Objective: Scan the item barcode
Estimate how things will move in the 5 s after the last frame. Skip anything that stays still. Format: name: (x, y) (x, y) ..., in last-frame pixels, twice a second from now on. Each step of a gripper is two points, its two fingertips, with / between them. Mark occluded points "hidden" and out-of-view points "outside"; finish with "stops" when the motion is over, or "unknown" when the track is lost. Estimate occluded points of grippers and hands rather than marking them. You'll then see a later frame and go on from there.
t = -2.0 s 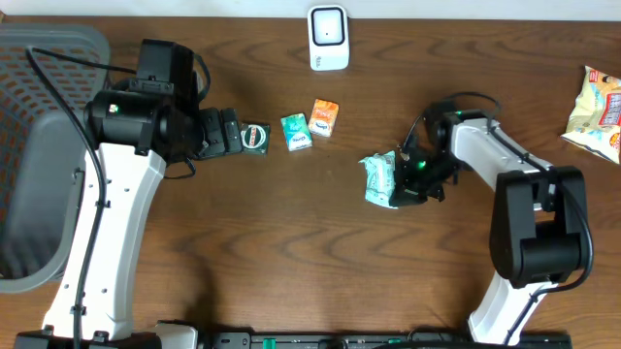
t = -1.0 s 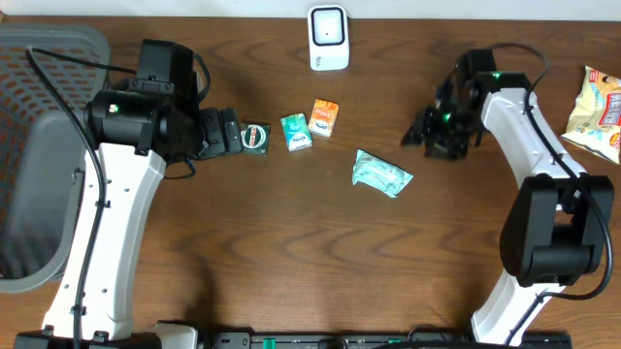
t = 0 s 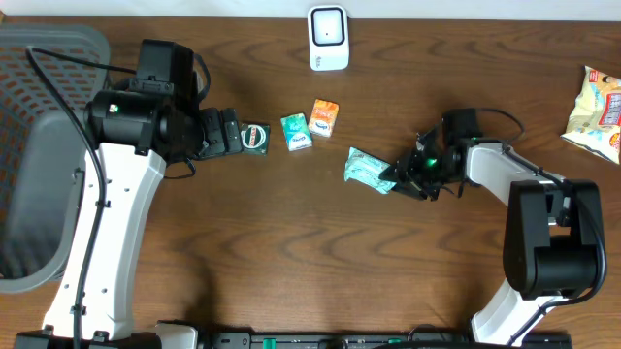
light teal wipes packet: (371, 171) (371, 165) (370, 142) (365, 114) (365, 114) (372, 138) (380, 173) (380, 173) (375, 176) (367, 179) (372, 160)
robot's right gripper: (382, 179)/(392, 188) (386, 180)/(386, 180) (396, 130)/(396, 130) (390, 113)/(390, 113) (389, 114)/(389, 114) (401, 144)/(401, 144) (437, 160)/(439, 160) (382, 149)/(415, 155) (384, 152)/(405, 161) (382, 165)/(382, 165) (406, 135)/(406, 135)

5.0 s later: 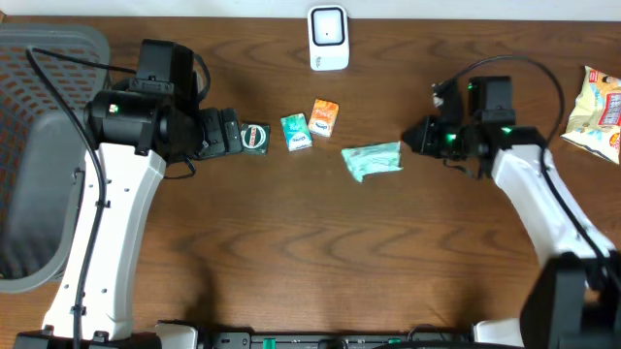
light teal wipes packet: (372, 160) (372, 160) (367, 159) hidden hidden hidden hidden (398, 174) (396, 174) (396, 174) (393, 167)
robot's right gripper: (403, 136)/(403, 136) (396, 148)/(421, 155) (374, 149)/(392, 157) (383, 152)/(383, 152) (418, 123)/(418, 123) (425, 150)/(425, 150) (349, 160)/(387, 144) (373, 166)/(401, 168) (373, 151)/(407, 180) (384, 161)/(405, 188) (394, 169)/(394, 169)

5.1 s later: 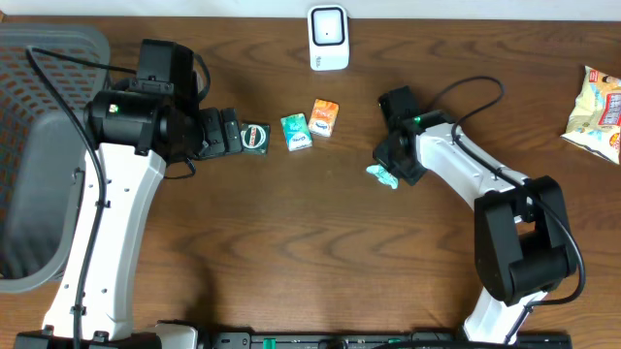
light teal wipes packet: (392, 165) (361, 103) (334, 41) (328, 25) (382, 47) (484, 84) (563, 113) stops
robot's right gripper: (394, 167)/(394, 167) (355, 105)/(355, 105) (337, 34)/(337, 34) (325, 35)/(325, 35) (343, 38)/(343, 38) (483, 49)/(483, 49) (541, 75)/(582, 97) (429, 64)/(460, 76) (326, 82)/(358, 79) (319, 108)/(321, 108) (349, 130)/(349, 130)

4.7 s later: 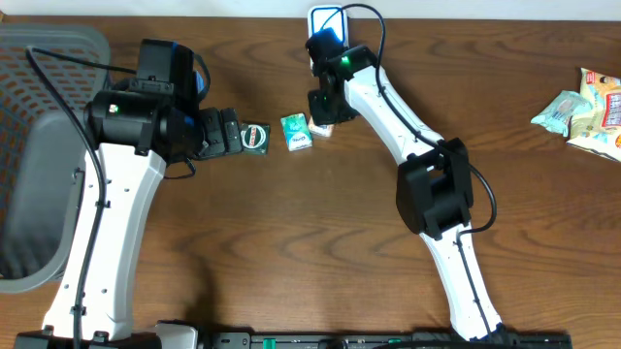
orange tissue pack: (323, 117) (323, 117) (323, 117) (323, 117) (341, 148) (346, 154) (346, 153) (346, 153) (346, 153) (347, 154) (356, 172)
robot's right gripper: (329, 119)/(329, 119) (346, 119)/(346, 119) (319, 90)/(319, 90) (323, 107)/(323, 107) (349, 152)/(349, 152) (347, 128)/(352, 126) (329, 126)/(333, 122) (368, 168)/(377, 163) (349, 129)/(349, 129) (337, 129)/(337, 129) (379, 175)/(379, 175)

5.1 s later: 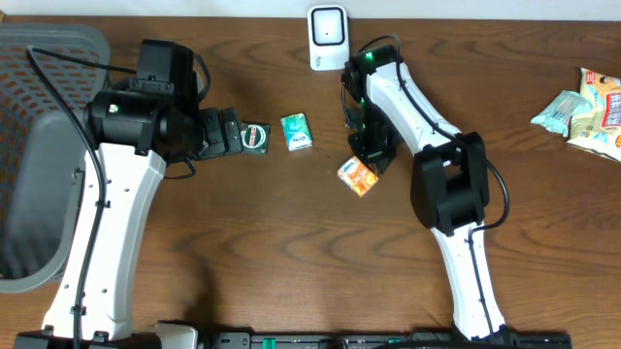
orange tissue pack: (358, 176) (358, 176) (358, 176) (356, 173) (351, 119) hidden hidden hidden hidden (558, 90) (554, 86)
robot's right gripper: (377, 174)/(378, 173) (354, 171)/(373, 163) (356, 167)/(372, 161) (359, 179)/(359, 179) (355, 72)/(355, 72) outside (340, 16)/(340, 16) (409, 13)/(409, 13) (564, 86)/(579, 87) (515, 79)/(560, 92) (400, 60)/(434, 71)

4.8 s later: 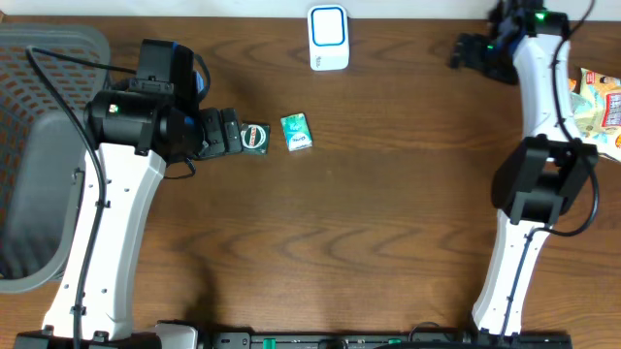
green tissue pack: (296, 132) (296, 132) (296, 134) (296, 137) (332, 100) (355, 76) hidden hidden hidden hidden (527, 84)
robot's right gripper: (448, 61)/(488, 74) (328, 85)/(357, 86) (293, 123)/(318, 121) (298, 134)/(298, 134) (338, 83)/(338, 83) (360, 71)/(360, 71) (351, 85)/(351, 85) (355, 17)/(355, 17) (342, 19)/(342, 19) (413, 4)/(413, 4) (526, 65)/(578, 61)

